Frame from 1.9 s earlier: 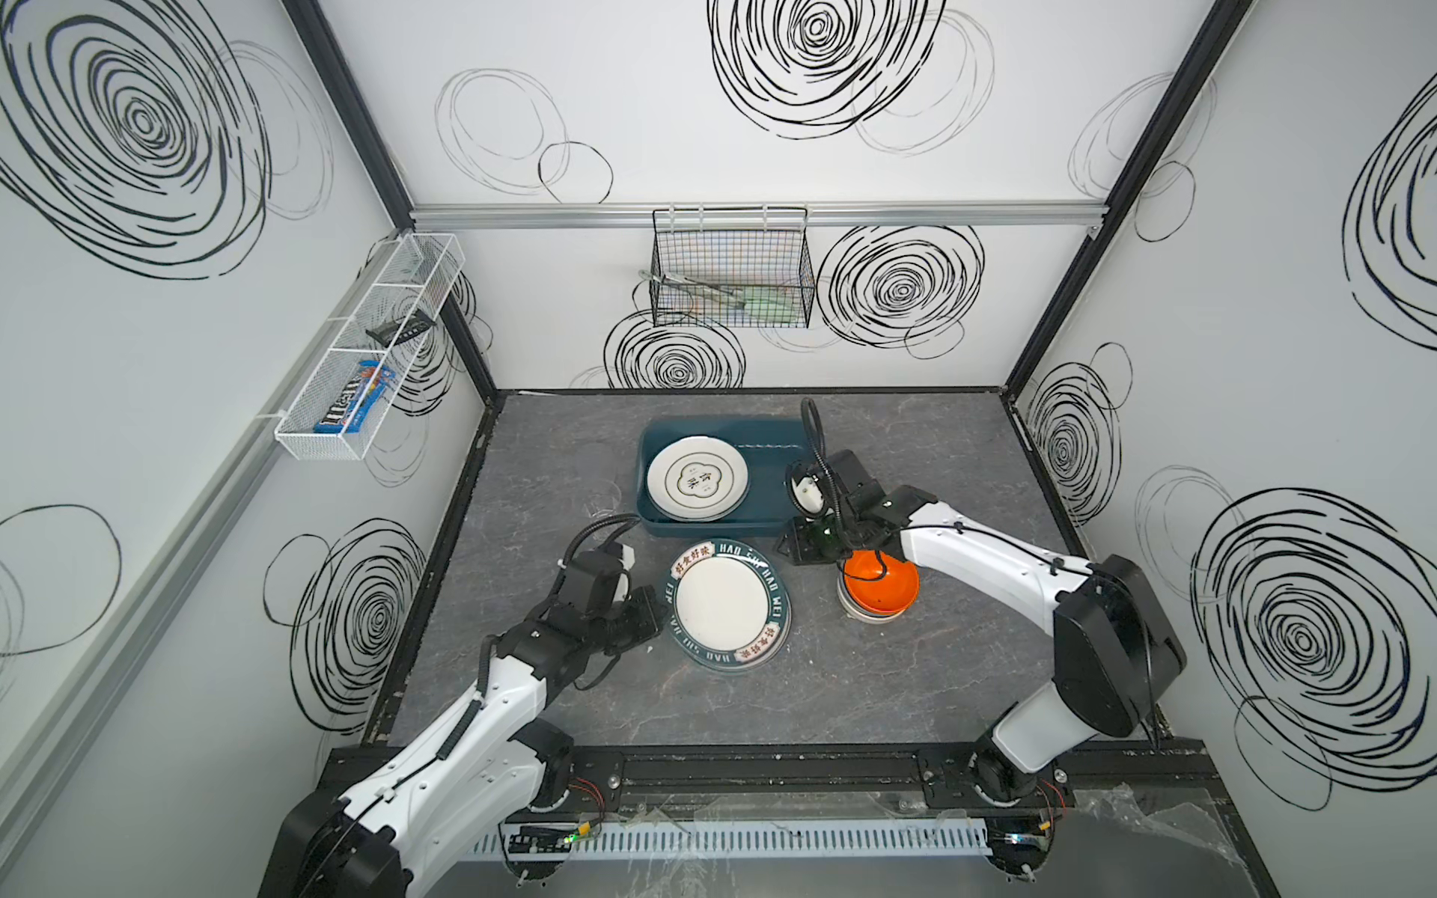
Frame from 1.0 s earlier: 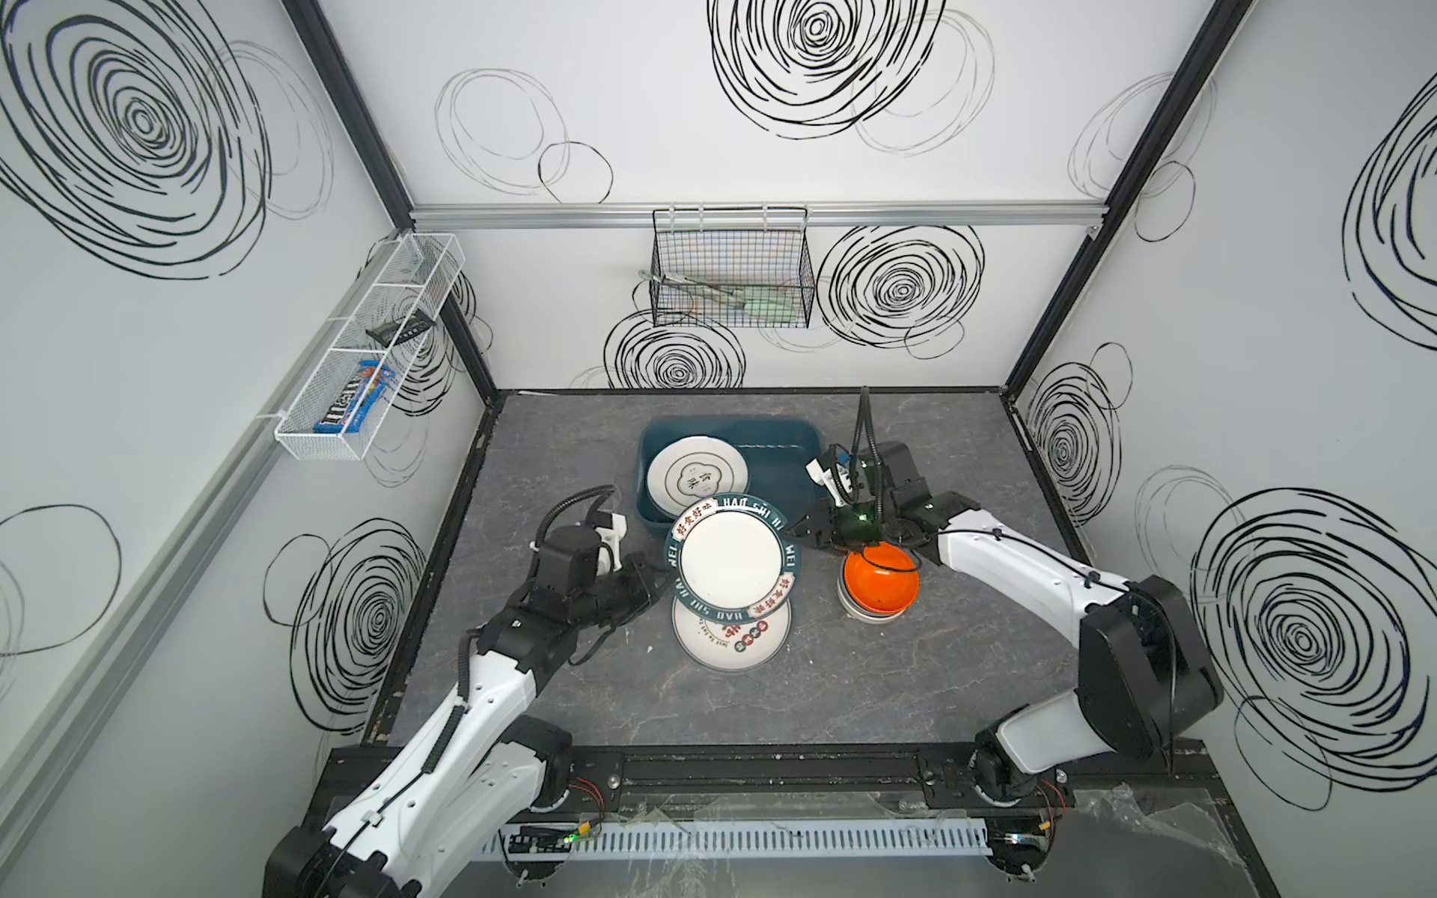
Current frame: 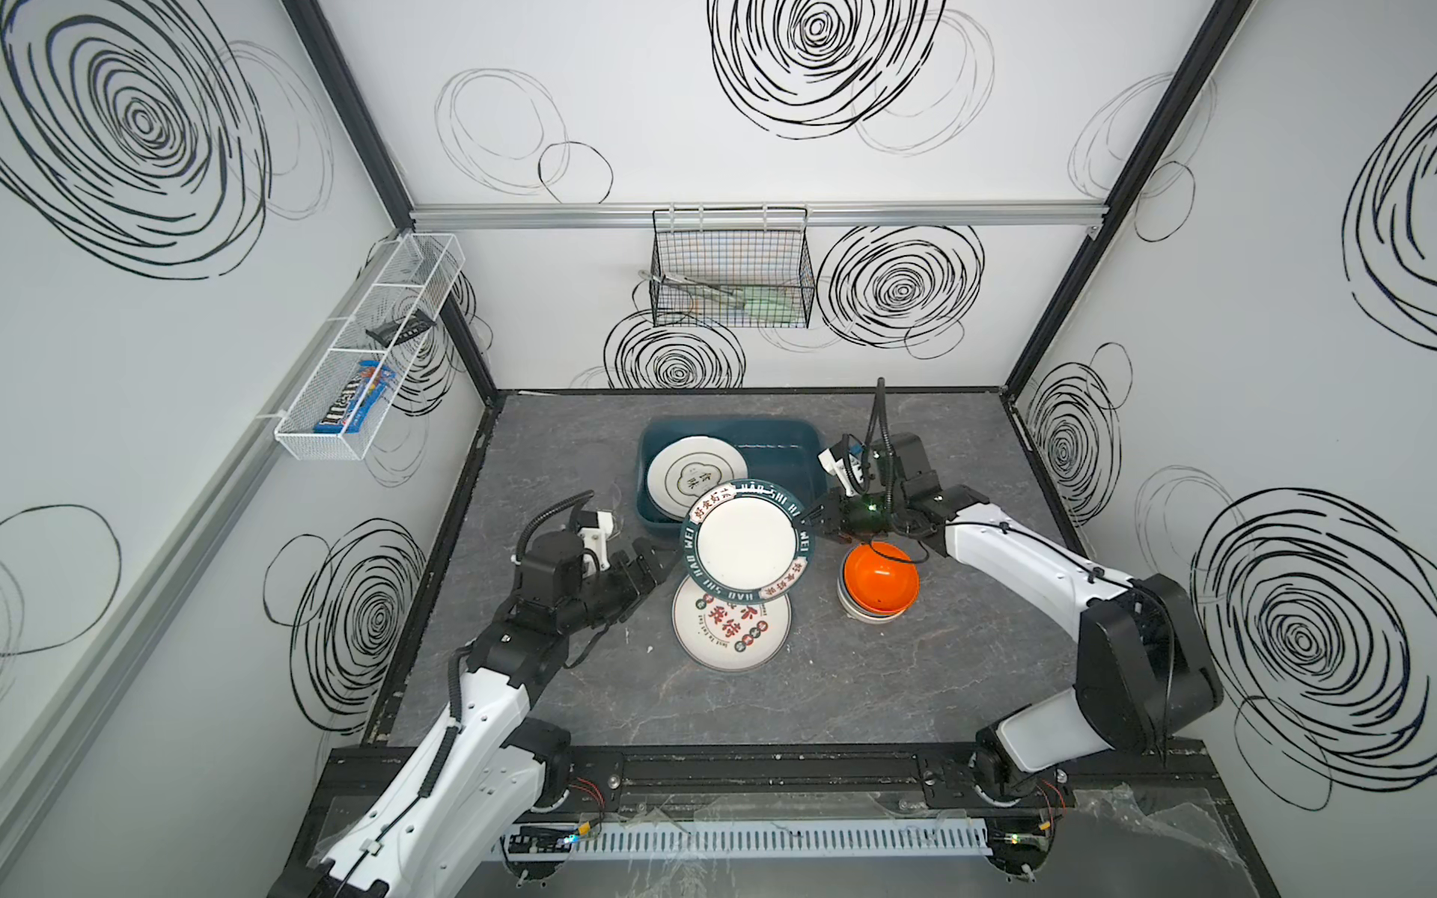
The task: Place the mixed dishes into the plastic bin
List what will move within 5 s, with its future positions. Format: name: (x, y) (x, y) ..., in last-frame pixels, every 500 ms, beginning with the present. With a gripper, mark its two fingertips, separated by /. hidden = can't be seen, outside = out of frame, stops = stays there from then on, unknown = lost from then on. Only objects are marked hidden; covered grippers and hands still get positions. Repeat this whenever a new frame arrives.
white plate with green lettered rim: (748, 541) (736, 496) (729, 475) (722, 470) (715, 471) (710, 472) (705, 474) stops
robot's left gripper: (663, 577)/(684, 553) (656, 600)/(680, 575) (655, 610)/(679, 583) (654, 612)/(677, 584) (653, 614)/(677, 586) (653, 614)/(677, 587) (653, 614)/(677, 586) (653, 616)/(677, 588) (653, 617)/(677, 589) (653, 623)/(679, 599) (664, 629)/(688, 612)
robot's right gripper: (793, 524)/(794, 525) (783, 482)/(785, 483) (773, 462)/(774, 463) (766, 459)/(768, 460) (755, 460)/(757, 460) (749, 460)/(751, 460) (746, 461)/(751, 464) (746, 465)/(757, 469) (749, 462)/(763, 466) (776, 470)/(793, 474) (792, 551)/(807, 553)

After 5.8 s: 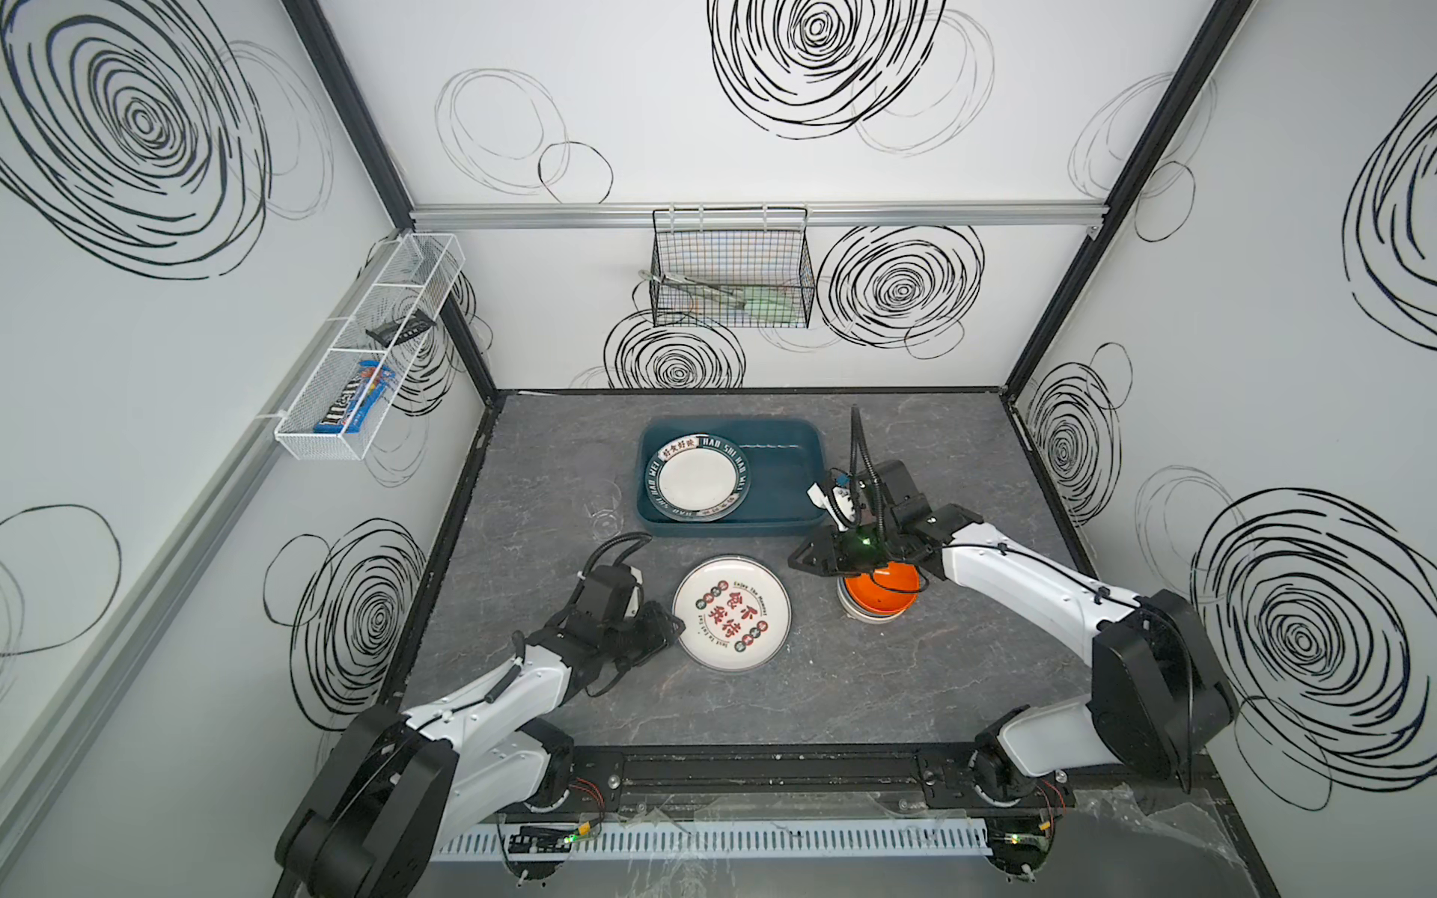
white plate with red characters: (732, 613) (741, 611) (729, 594) (722, 581) (725, 574) (729, 567) (735, 514) (735, 479) (724, 461) (715, 464) (710, 468)
robot's left gripper: (680, 633)/(691, 625) (694, 623)/(696, 622) (684, 621)/(686, 619) (676, 593)/(678, 592) (680, 592)/(681, 590) (679, 590)/(684, 583) (666, 590)/(683, 570) (658, 593)/(676, 570) (655, 602)/(674, 578) stops
robot's right gripper: (789, 565)/(803, 565) (787, 565)/(801, 566) (786, 562)/(801, 563) (780, 559)/(795, 560) (774, 556)/(787, 558) (777, 550)/(778, 550) (783, 498)/(785, 498) (780, 468)/(781, 469) (765, 452)/(766, 453) (753, 457)/(755, 458) (750, 456)/(751, 457)

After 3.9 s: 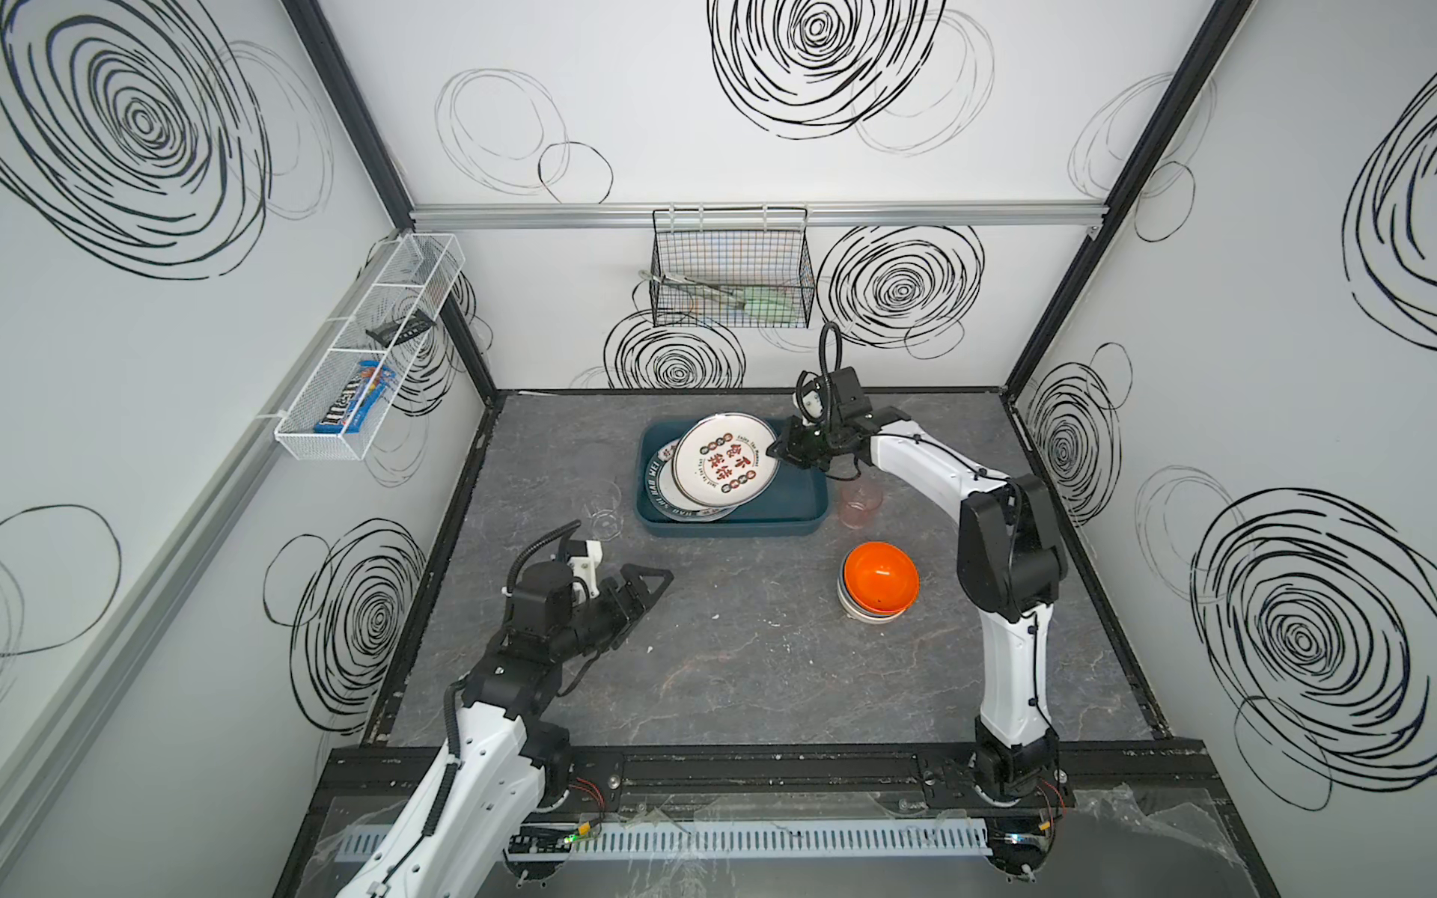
white plate with red characters: (725, 460) (717, 464) (710, 468) (708, 470) (705, 472) stops
robot's left gripper: (655, 602)/(674, 578) (653, 605)/(673, 579) (653, 607)/(673, 582) (653, 608)/(673, 582) (653, 612)/(673, 585) (653, 615)/(673, 588) (653, 615)/(673, 588) (650, 606)/(672, 581) (668, 587)/(698, 573) (710, 590)/(746, 590) (728, 598)/(766, 604)
robot's right gripper: (768, 452)/(770, 453) (754, 458)/(756, 458) (750, 455)/(751, 456) (747, 459)/(748, 460) (746, 463)/(751, 465) (747, 468)/(755, 470) (747, 470)/(759, 474) (764, 460)/(781, 464) (810, 488)/(828, 492) (893, 526)/(915, 532) (907, 576)/(928, 584)

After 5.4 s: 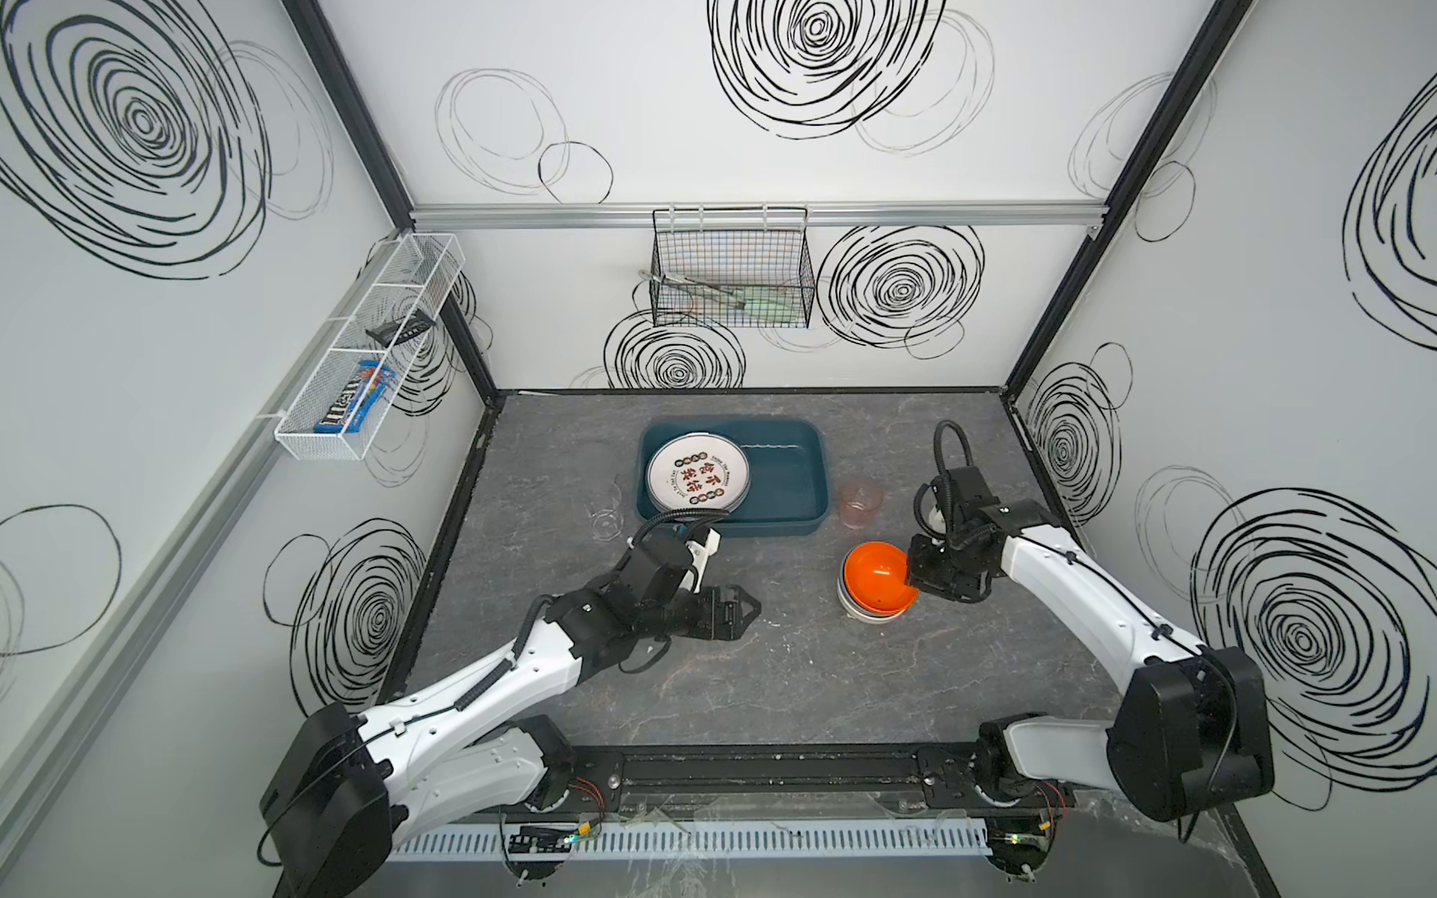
orange bowl: (880, 579) (881, 574) (882, 561) (869, 529) (827, 502) (798, 465) (783, 445) stops
robot's left gripper: (726, 605)/(763, 610) (725, 606)/(762, 611) (724, 606)/(760, 611) (711, 597)/(749, 600) (688, 589)/(725, 586) (680, 589)/(717, 584) (676, 592)/(713, 585) stops
robot's right gripper: (906, 582)/(921, 588) (910, 586)/(915, 588) (915, 575)/(917, 575) (899, 539)/(901, 540) (854, 509)/(856, 510) (825, 468)/(827, 468) (805, 447)/(807, 448) (810, 452)/(811, 453) (807, 455)/(808, 456) stops

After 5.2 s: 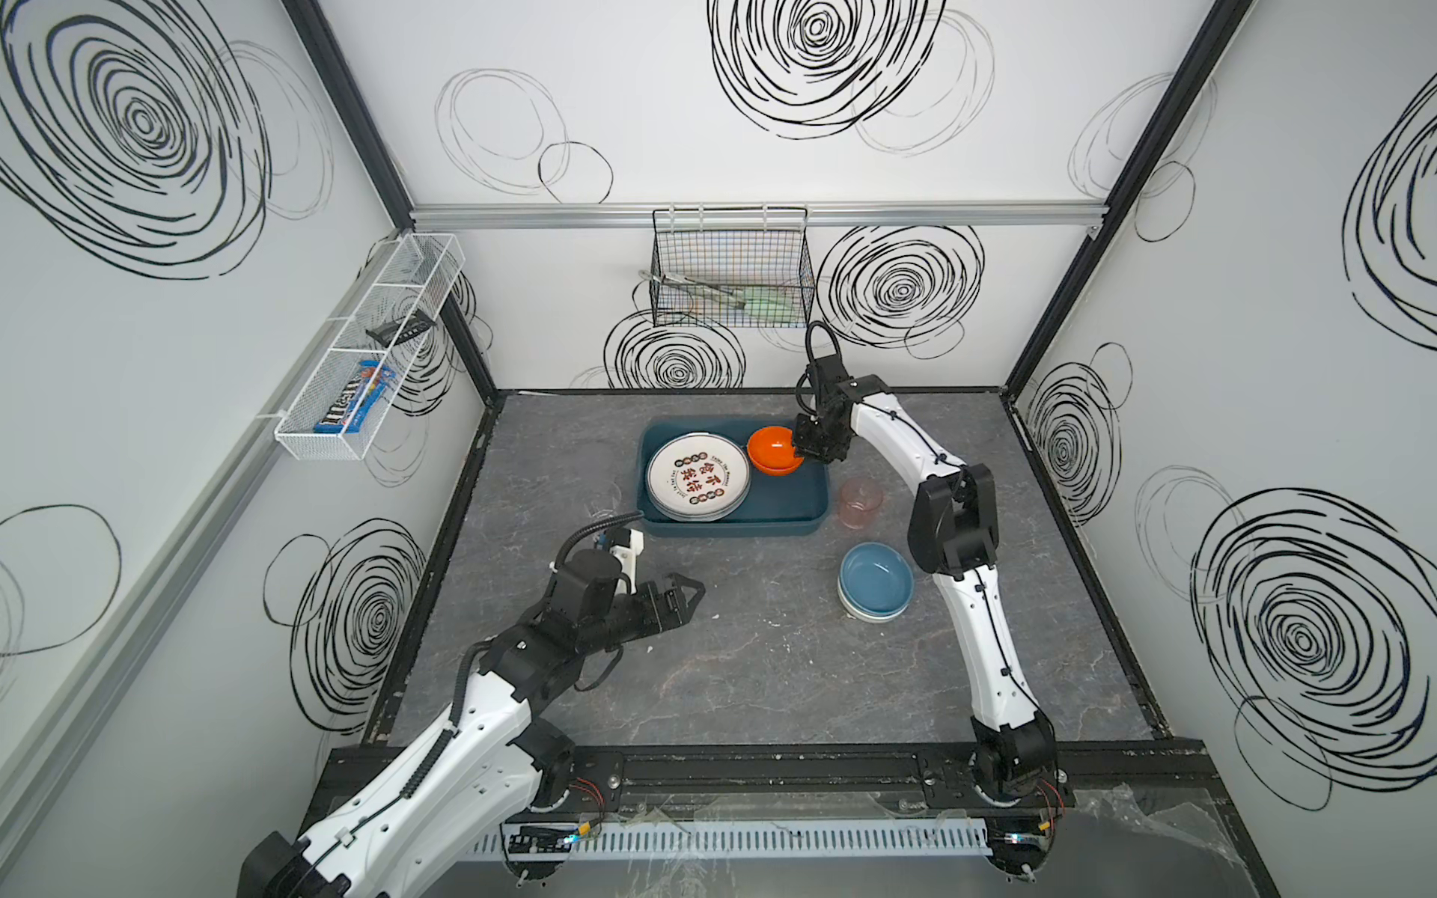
blue bowl: (876, 579) (876, 579) (876, 579) (876, 579) (876, 579) (876, 579) (876, 579) (872, 576) (875, 566) (864, 543) (843, 510)
robot's left gripper: (672, 600)/(707, 589) (664, 596)/(698, 583) (672, 601)/(705, 590) (693, 602)/(726, 596) (715, 607)/(748, 604) (716, 603)/(749, 600) (716, 602)/(749, 599) (716, 602)/(749, 599) (714, 603)/(746, 600) (704, 596)/(736, 591) (669, 583)/(701, 572)
robot's right gripper: (797, 453)/(809, 457) (803, 433)/(818, 438) (820, 469)/(837, 474) (880, 513)/(898, 521) (903, 546)/(921, 554) (904, 579)/(920, 586) (901, 584)/(911, 588) (903, 586)/(906, 587) (907, 579)/(910, 579) (903, 557)/(905, 558) (874, 522)/(876, 522)

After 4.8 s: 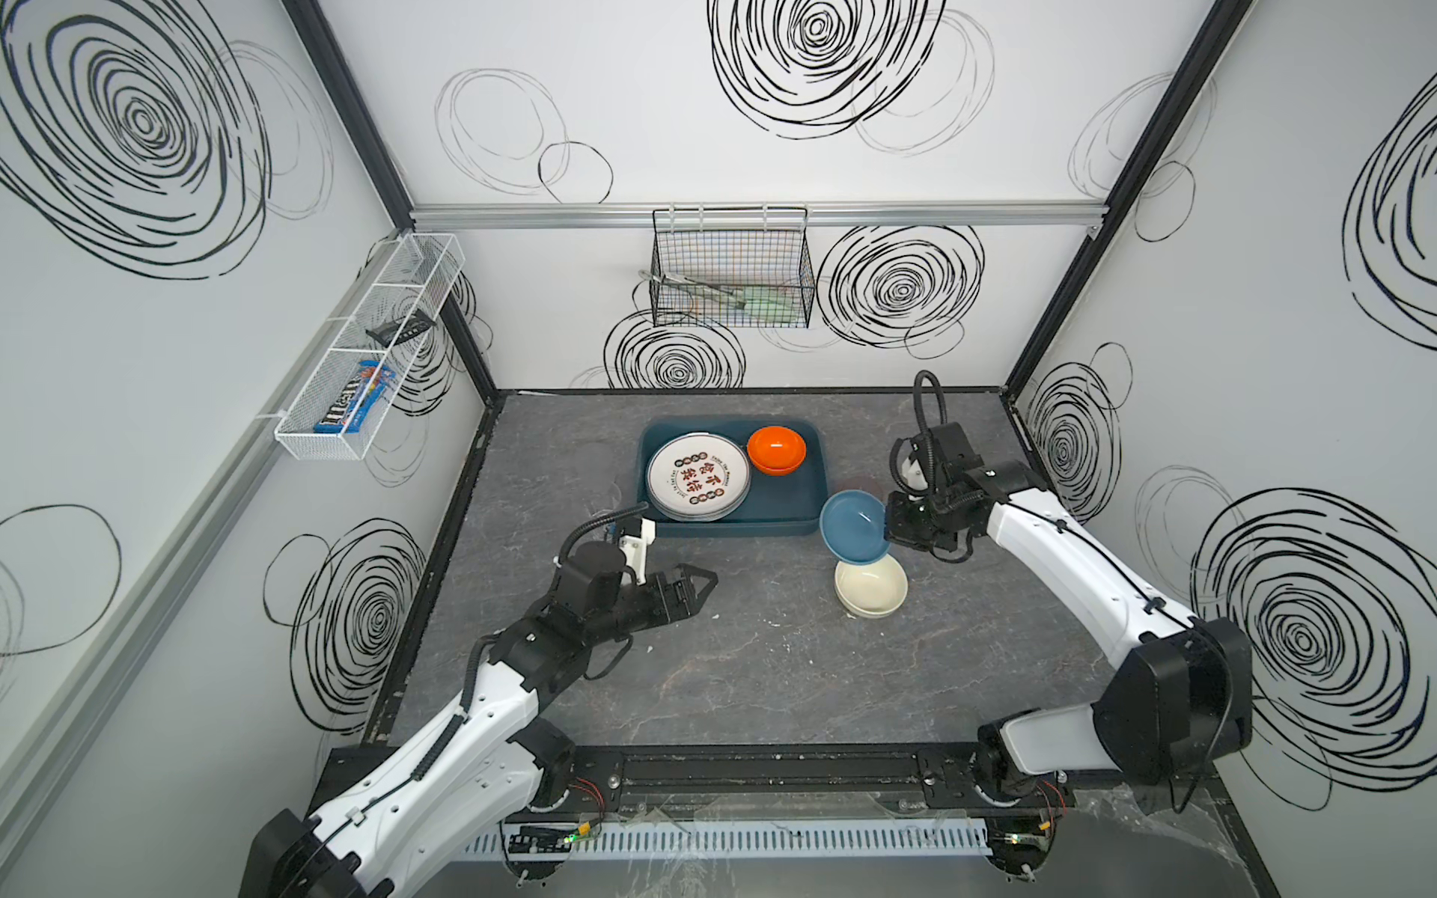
blue bowl: (855, 528) (827, 487) (803, 453) (783, 434) (777, 436) stops
robot's left gripper: (686, 588)/(718, 580) (659, 584)/(691, 571) (657, 585)/(689, 572) (655, 589)/(687, 574) (655, 591)/(686, 577) (655, 593)/(685, 577) (655, 596)/(685, 580) (654, 596)/(684, 579) (654, 597)/(685, 580) (669, 601)/(701, 588) (719, 609)/(756, 610)
robot's right gripper: (887, 537)/(889, 537) (857, 494)/(858, 494) (830, 459)/(832, 459) (809, 439)/(811, 440) (803, 443)/(805, 443) (803, 448)/(804, 448) (805, 449)/(808, 450) (802, 447)/(810, 449) (804, 431)/(817, 435) (816, 460)/(832, 465) (884, 515)/(905, 525)

